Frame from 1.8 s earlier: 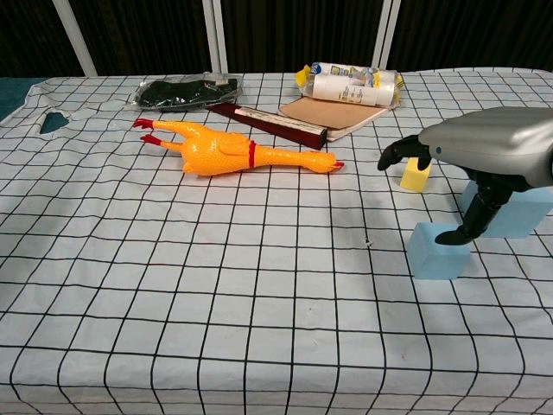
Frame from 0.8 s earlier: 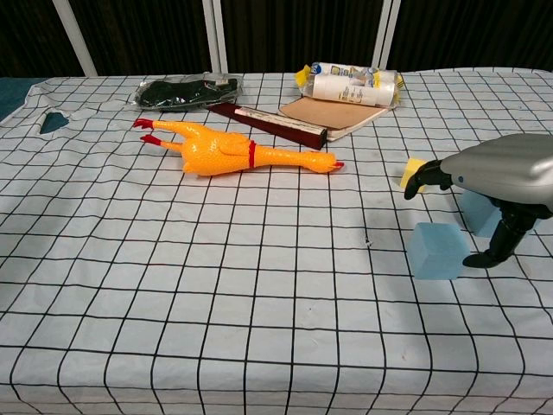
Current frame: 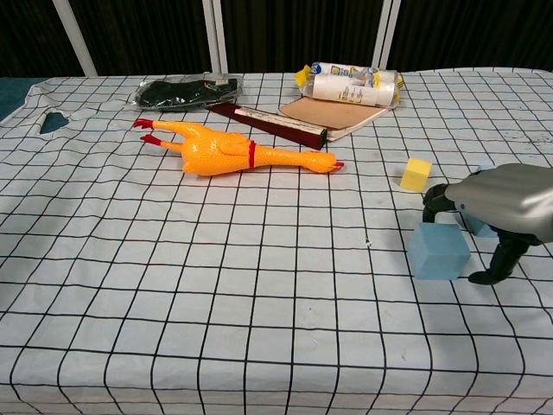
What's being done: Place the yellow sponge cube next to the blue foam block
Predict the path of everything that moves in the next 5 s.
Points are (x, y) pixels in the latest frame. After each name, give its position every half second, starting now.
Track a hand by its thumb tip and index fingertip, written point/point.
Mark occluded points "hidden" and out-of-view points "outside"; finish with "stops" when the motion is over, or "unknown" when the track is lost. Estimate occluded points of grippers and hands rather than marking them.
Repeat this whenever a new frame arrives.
small blue foam block: (438, 251) (437, 252) (411, 223) (407, 197) (425, 188) (440, 191) (451, 197) (452, 197) (453, 200) stops
silver and black robot hand: (470, 278)/(428, 226) (457, 269)/(428, 227) (429, 238)/(401, 197) (423, 209)/(397, 173) (441, 198)/(415, 165) (455, 201)/(430, 168) (467, 207)/(441, 174) (468, 206)/(441, 175) (468, 207)/(435, 176) stops

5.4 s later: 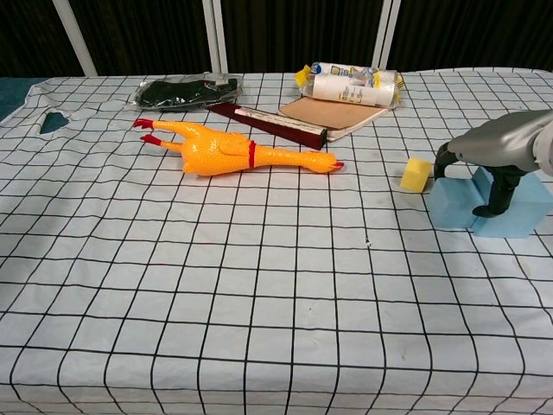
yellow sponge cube: (416, 175) (416, 175) (416, 175) (416, 175) (416, 175) (416, 175) (416, 175) (416, 173) (396, 172) (391, 181) (399, 191)
silver and black robot hand: (473, 212)/(438, 181) (461, 204)/(417, 155) (426, 182)/(402, 142) (411, 174)/(403, 145) (414, 174)/(411, 149) (418, 176)/(418, 155) (415, 178)/(416, 157) (413, 177)/(415, 158) (394, 175)/(394, 156) (391, 185)/(387, 164) (401, 196)/(393, 174)

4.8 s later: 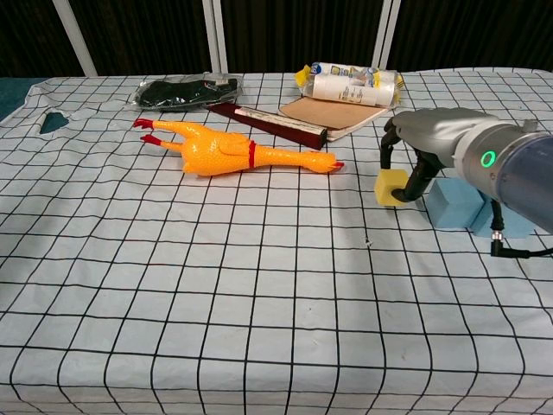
yellow sponge cube: (391, 188) (410, 196) (412, 195) (418, 196) (426, 197) (431, 200) (432, 204) (432, 205) (432, 205) (432, 205) (438, 205)
small blue foam block: (455, 203) (455, 203) (455, 203) (455, 203) (460, 203) (465, 204) (467, 204) (467, 204) (467, 204) (467, 204) (473, 204)
large blue foam block: (506, 201) (506, 201) (506, 201) (506, 201) (512, 202) (518, 204) (520, 204) (520, 204) (520, 204) (520, 204) (526, 205)
silver and black robot hand: (393, 193)/(385, 170) (412, 201)/(404, 179) (414, 201)/(406, 178) (419, 202)/(411, 180) (427, 203)/(419, 181) (432, 206)/(424, 184) (434, 211)/(423, 185) (433, 215)/(415, 184) (428, 219)/(408, 186) (431, 225)/(413, 196) (438, 228)/(421, 201)

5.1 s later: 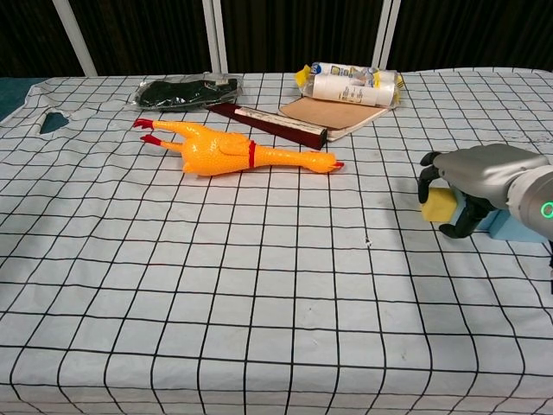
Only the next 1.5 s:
silver and black robot hand: (440, 228)/(423, 201) (435, 233)/(404, 180) (476, 152)/(445, 70) outside

